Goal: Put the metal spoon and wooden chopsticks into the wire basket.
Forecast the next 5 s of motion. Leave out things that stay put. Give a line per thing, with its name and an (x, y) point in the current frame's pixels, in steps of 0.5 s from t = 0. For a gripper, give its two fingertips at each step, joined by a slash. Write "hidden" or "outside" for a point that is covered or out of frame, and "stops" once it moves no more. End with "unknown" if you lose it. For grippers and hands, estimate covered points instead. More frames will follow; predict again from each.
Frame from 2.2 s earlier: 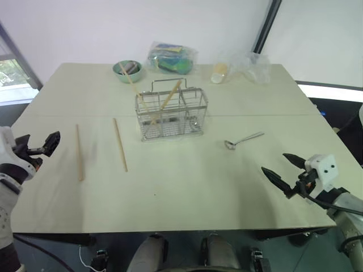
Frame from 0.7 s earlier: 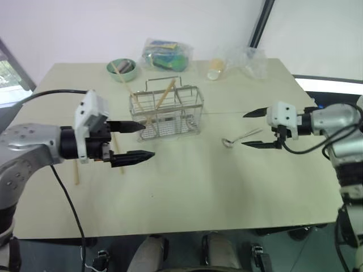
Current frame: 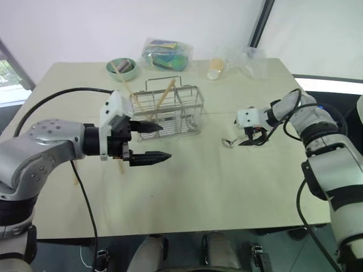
metal spoon: (242, 138) (240, 137) (241, 138) (238, 137) (234, 135) (234, 135) (234, 135) (231, 133) (225, 129) (205, 120) (186, 111)
left gripper: (172, 155)/(163, 129) (172, 153)/(161, 125) (172, 145)/(160, 118) (172, 138)/(160, 112) (172, 131)/(160, 104) (171, 128)/(158, 101) (171, 124)/(157, 97) (169, 120)/(155, 94) (167, 117)/(153, 91) (157, 110)/(141, 84) (147, 102)/(129, 78)
right gripper: (238, 144)/(234, 122) (234, 146)/(231, 125) (232, 144)/(230, 128) (233, 141)/(232, 130) (237, 137)/(236, 133) (237, 137)/(236, 133) (233, 137)/(233, 133) (229, 134)/(229, 131) (221, 130)/(222, 127) (202, 114)/(209, 106) (183, 98)/(196, 86)

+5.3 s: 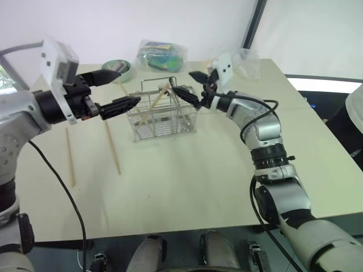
metal spoon: (175, 106) (176, 107) (179, 107) (185, 107) stops
wooden chopstick: (70, 158) (70, 158) (75, 154) (80, 151) (82, 150) (81, 95) (96, 24) (139, 49) (159, 94) stops
wooden chopstick: (112, 147) (113, 147) (117, 146) (121, 144) stops
left gripper: (141, 98)/(121, 74) (87, 49)/(57, 41) (64, 116)/(42, 114) (85, 134)/(64, 135) (82, 138)/(75, 139) (81, 138)/(77, 138) outside (157, 48)/(153, 48) (168, 50)/(144, 48) outside (120, 114)/(99, 116)
right gripper: (171, 88)/(188, 73) (208, 27)/(226, 6) (210, 138)/(214, 107) (209, 157)/(214, 125) (212, 152)/(219, 121) (214, 147)/(223, 118) (216, 142)/(227, 114) (219, 138)/(233, 112) (222, 132)/(237, 107) (215, 134)/(229, 109) (212, 141)/(223, 114)

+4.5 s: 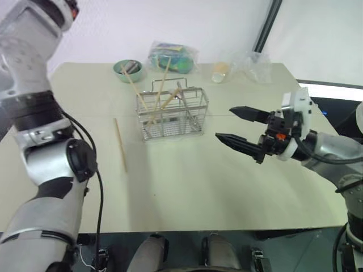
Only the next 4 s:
wooden chopstick: (121, 144) (121, 144) (121, 144) (119, 131) (113, 63) (131, 20) (155, 67) (162, 92) (160, 94)
left gripper: outside (120, 114)/(99, 116) (126, 128)/(109, 130) (118, 131)/(114, 131) outside (124, 0)/(119, 0) (159, 33)/(149, 32) (163, 40)/(141, 36) (149, 23)/(119, 17)
right gripper: (215, 134)/(229, 109) (212, 141)/(223, 114) (210, 147)/(222, 119) (210, 147)/(223, 120) (213, 146)/(225, 119) (215, 144)/(227, 117) (219, 142)/(232, 117) (222, 139)/(236, 114) (226, 134)/(240, 111)

